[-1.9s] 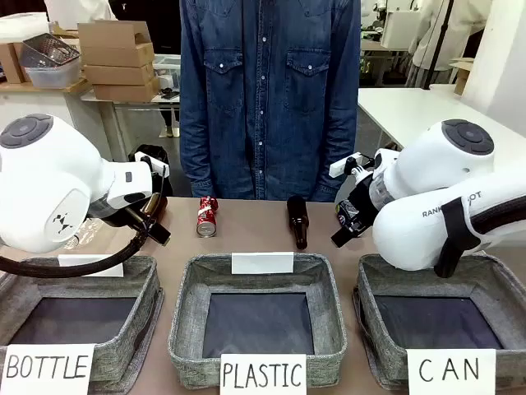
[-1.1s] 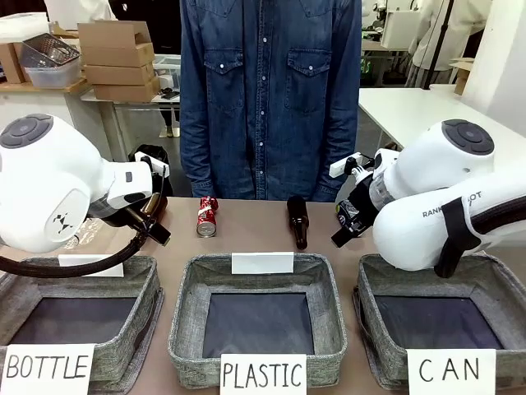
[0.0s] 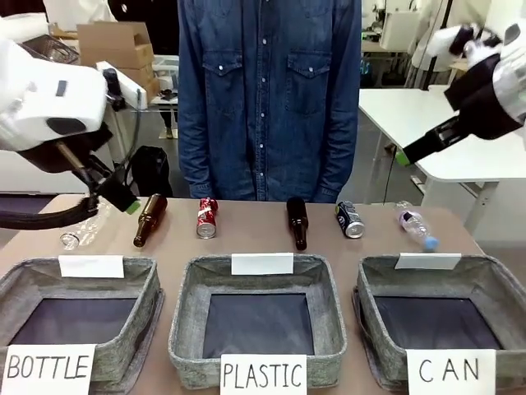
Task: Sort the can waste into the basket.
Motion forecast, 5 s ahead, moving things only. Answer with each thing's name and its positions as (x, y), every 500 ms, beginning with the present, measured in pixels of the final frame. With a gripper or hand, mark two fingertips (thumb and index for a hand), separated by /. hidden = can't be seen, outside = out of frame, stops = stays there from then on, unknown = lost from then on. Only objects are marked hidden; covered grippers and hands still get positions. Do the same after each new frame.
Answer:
small plastic bottle with blue cap: (416, 225) (416, 225) (416, 225) (416, 225) (416, 225) (416, 225) (418, 225) (324, 124) (280, 85) (269, 185) (264, 268)
hand on the right: outside outside outside outside (330, 162)/(324, 173) (404, 209)/(427, 218) (403, 222)/(431, 221) (330, 123)/(315, 136) (295, 87)/(263, 103) (272, 173)/(268, 195) (266, 214)/(275, 234)
robot's left gripper: (132, 207)/(101, 176) (87, 178)/(72, 173) outside (34, 125)/(40, 163) (3, 111)/(16, 153) (45, 117)/(47, 156) (145, 125)/(131, 158) (150, 128)/(135, 159) (197, 157)/(172, 175) (163, 151)/(144, 173) (75, 163)/(68, 190)
robot's right gripper: (437, 140)/(401, 158) (446, 184)/(426, 173) (514, 168)/(522, 118) (508, 156)/(518, 104) (513, 164)/(522, 112) stops

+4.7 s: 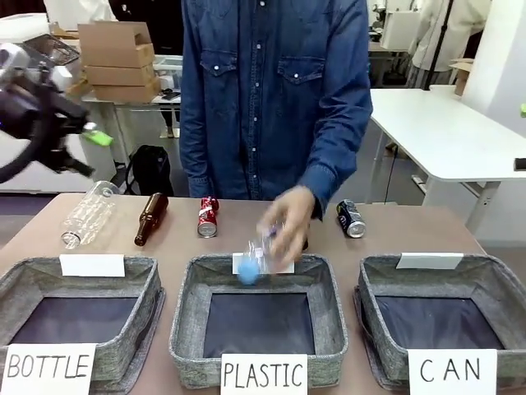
small plastic bottle with blue cap: (265, 251) (264, 279) (263, 307) (265, 319) (269, 320) (272, 321) stops
crushed red can: (207, 217) (207, 217) (207, 217) (207, 217) (207, 217) (207, 217) (207, 217) (207, 217) (205, 213) (181, 204) (119, 208)
brown glass bottle: (298, 221) (298, 221) (298, 221) (298, 221) (298, 221) (298, 221) (298, 221) (298, 221) (298, 221) (288, 196) (268, 118)
hand on the right: (260, 230)/(274, 255) (270, 203)/(275, 220) (280, 177)/(277, 185) outside outside outside outside outside (283, 210)/(292, 224) (280, 186)/(286, 205) (273, 105)/(264, 129)
robot's left gripper: (99, 147)/(88, 175) (109, 166)/(96, 191) (179, 170)/(158, 190) (148, 151)/(128, 177) (205, 180)/(177, 196) (214, 198)/(184, 208) (223, 211)/(194, 217) (213, 218)/(207, 219) (212, 217)/(207, 217) (202, 212)/(200, 212) (140, 223)/(138, 222)

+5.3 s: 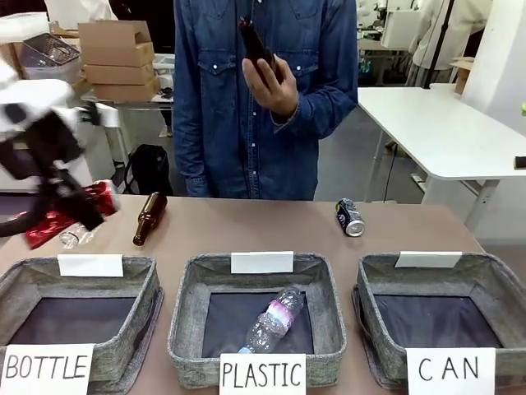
crushed red can: (70, 215) (71, 218) (67, 191) (114, 210) hidden hidden hidden hidden hidden (273, 207) (418, 222)
brown glass bottle: (261, 54) (257, 61) (259, 72) (225, 64) (111, 221) (86, 289) (76, 316) stops
hand on the left: outside (242, 60)/(243, 99) (270, 60)/(263, 85) (242, 59)/(226, 65) (131, 219)/(96, 242) (112, 292)/(78, 314) (140, 250)/(114, 267) (187, 188)/(174, 201) (205, 202)/(197, 214) outside outside
hand on the right: (275, 57)/(245, 61) (273, 62)/(241, 71) (277, 67)/(256, 89) (280, 179)/(279, 184) (313, 198)/(316, 207) (309, 198)/(314, 206) (306, 200)/(311, 207) (300, 202)/(306, 210) (293, 201)/(299, 210) (293, 201)/(298, 210) outside
robot's left gripper: (108, 231)/(107, 229) (106, 233)/(105, 232) (111, 210)/(112, 208) (161, 236)/(163, 233) outside outside outside outside (81, 175)/(81, 174) (312, 232)/(311, 231) (475, 246)/(473, 244)
robot's right gripper: (514, 162)/(522, 110) (514, 162)/(522, 110) (514, 162)/(522, 110) (514, 162)/(522, 110) (514, 162)/(523, 110) (514, 162)/(523, 110) (514, 162)/(523, 109) (515, 162)/(523, 109) (514, 161)/(523, 109) outside outside

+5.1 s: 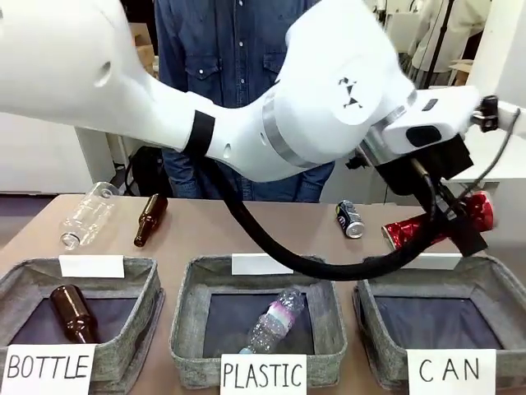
crushed red can: (438, 223) (421, 250) (428, 279) (440, 307) (450, 327) (450, 310) stops
brown glass bottle: (150, 218) (150, 218) (177, 186) (210, 146) (238, 103) (246, 53) (223, 91) (147, 191) (41, 317) stops
hand on the left: outside outside outside outside (233, 94)/(253, 113) (231, 57)/(263, 57) (211, 87)/(230, 108) (147, 179)/(140, 211) (56, 301)/(20, 328) outside outside
robot's left gripper: (472, 246)/(471, 243) (448, 270)/(447, 267) (449, 292)/(444, 280) (464, 292)/(453, 266) (466, 288)/(450, 253) (469, 294)/(446, 256) (329, 208)/(305, 181) (66, 117)/(53, 129) outside outside outside
robot's right gripper: outside outside outside outside outside outside outside (460, 143)/(465, 85) (454, 145)/(458, 87) (452, 149)/(456, 91) (453, 154)/(457, 97)

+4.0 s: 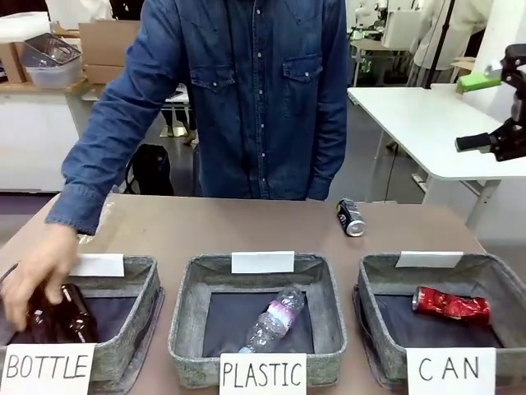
large clear plastic bottle: (88, 215) (88, 215) (88, 215) (88, 215) (88, 215) (88, 215) (88, 215) (88, 215) (134, 205) (237, 108) (240, 97)
hand on the left: (56, 301)/(20, 328) outside outside outside outside outside outside (113, 199)/(66, 189) (158, 198)/(121, 200) (217, 100)/(252, 133) (215, 93)/(258, 118)
robot's left gripper: outside outside outside outside (73, 129)/(72, 168) (68, 130)/(74, 178) (71, 123)/(75, 170) stops
robot's right gripper: (454, 145)/(458, 87) (452, 149)/(456, 91) (453, 154)/(457, 97) (465, 154)/(472, 95) (461, 165)/(468, 105) (440, 181)/(440, 126) (447, 179)/(451, 122) (446, 182)/(449, 125) (407, 192)/(380, 164) (412, 201)/(375, 192) (396, 198)/(361, 193)

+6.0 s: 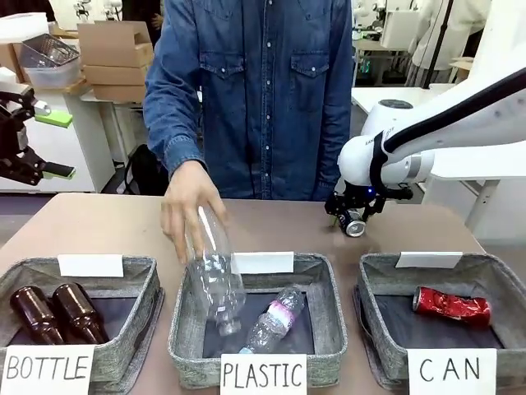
small plastic bottle with blue cap: (274, 322) (302, 323) stops
large clear plastic bottle: (214, 269) (233, 309) (238, 314) stops
dark blue can: (350, 218) (352, 219) (355, 215) (366, 215) (403, 230) (440, 246) (433, 291) (418, 323) stops
hand on the left: (226, 225)/(200, 257) (241, 263)/(232, 290) (237, 253)/(228, 275) (234, 246)/(225, 263) outside outside outside outside outside outside outside
robot's right gripper: (361, 224)/(333, 223) (357, 228)/(339, 228) (355, 229)/(342, 229) (365, 216)/(352, 216) (429, 228)/(419, 228) (457, 261)/(451, 266) (460, 260)/(452, 268) (467, 252)/(453, 264) (444, 224)/(436, 211) (422, 153)/(438, 100) (422, 161)/(434, 109)

